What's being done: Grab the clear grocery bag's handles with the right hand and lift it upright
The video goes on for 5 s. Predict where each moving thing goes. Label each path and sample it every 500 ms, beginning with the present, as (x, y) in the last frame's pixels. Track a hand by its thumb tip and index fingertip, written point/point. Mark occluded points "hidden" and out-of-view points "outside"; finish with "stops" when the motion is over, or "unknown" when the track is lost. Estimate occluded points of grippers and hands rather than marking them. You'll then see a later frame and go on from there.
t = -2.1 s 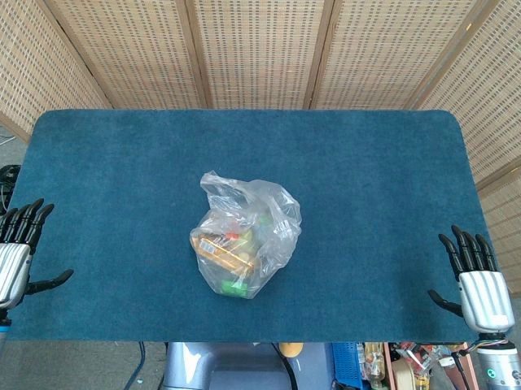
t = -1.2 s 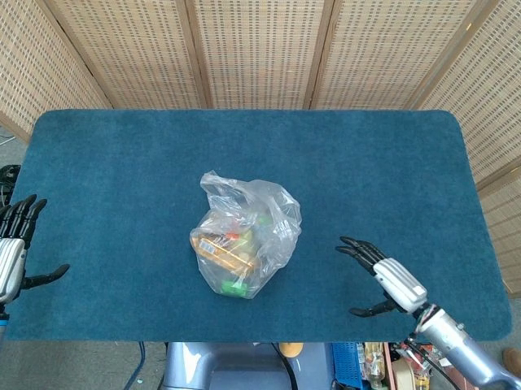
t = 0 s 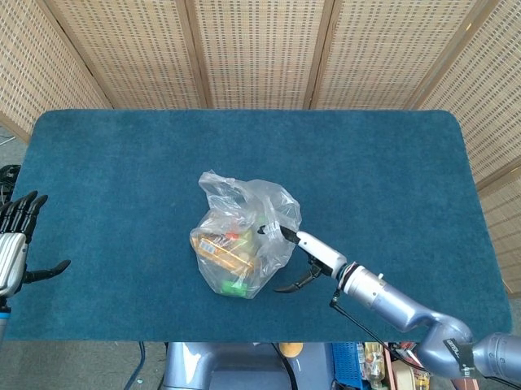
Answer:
left robot hand: (70, 262)/(47, 196) (68, 259)/(45, 194) (77, 255)/(57, 191) (120, 220)/(114, 157) (192, 201)/(200, 150) (219, 189)/(224, 165) (224, 183)/(227, 170) (224, 172)/(224, 165) (223, 162)/(225, 127) (229, 168)/(221, 108) (238, 172)/(237, 113)
right robot hand: (275, 290)/(258, 232) (249, 272)/(236, 229) (251, 249)/(238, 219) (260, 252)/(246, 223) (263, 254)/(247, 225) (262, 253)/(247, 226) (264, 251)/(248, 223) (267, 249)/(251, 222) (269, 246)/(253, 219) (271, 234)/(256, 207) (264, 221)/(251, 195)

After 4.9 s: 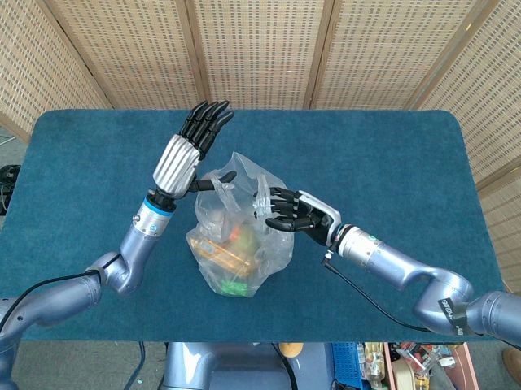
left robot hand: (235, 172)/(234, 113) (247, 171)/(249, 111) (248, 169)/(250, 107) (249, 172)/(252, 111) (244, 170)/(247, 109) (245, 170)/(249, 109) (247, 169)/(250, 107) stops
right robot hand: (266, 221)/(253, 195) (253, 219)/(242, 193) (243, 217)/(235, 191) (234, 212)/(228, 186) (241, 207)/(235, 182) (236, 205)/(231, 182) (233, 210)/(230, 183) (235, 209)/(226, 185) (234, 210)/(224, 186) (233, 207)/(224, 184) (232, 204)/(221, 183)

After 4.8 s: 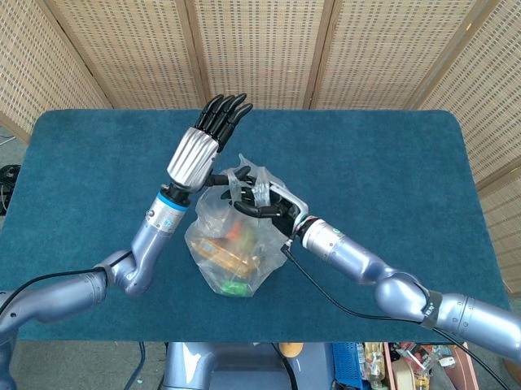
left robot hand: (249, 167)/(252, 105) (253, 168)/(256, 106) (251, 166)/(253, 104) (248, 171)/(252, 106) (233, 175)/(240, 108) (206, 177)/(213, 109) (173, 178)/(175, 108) (137, 186)/(132, 117) (104, 204)/(89, 136) (78, 225)/(50, 159) (63, 230)/(28, 169)
right robot hand: (234, 204)/(224, 182) (230, 205)/(216, 184) (233, 210)/(220, 188) (239, 206)/(225, 192) (244, 202)/(232, 188) (246, 198)/(234, 185) (245, 193)/(234, 180) (235, 200)/(227, 181) (224, 208)/(219, 187) (222, 201)/(222, 187) (231, 192)/(236, 180)

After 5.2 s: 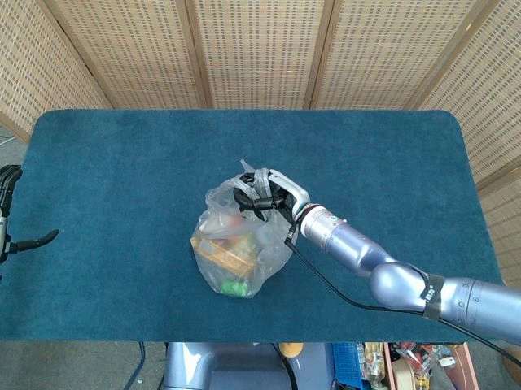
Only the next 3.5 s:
clear plastic grocery bag: (243, 234) (243, 234) (244, 230) (243, 228) (243, 219) (234, 205) (233, 175) (245, 182)
right robot hand: (234, 192)/(241, 179) (239, 191)/(246, 175) (240, 182)/(246, 167) (234, 179)/(239, 162) (217, 165)/(221, 149) (200, 145)/(202, 136) (201, 121)/(205, 108) (203, 110)/(207, 96)

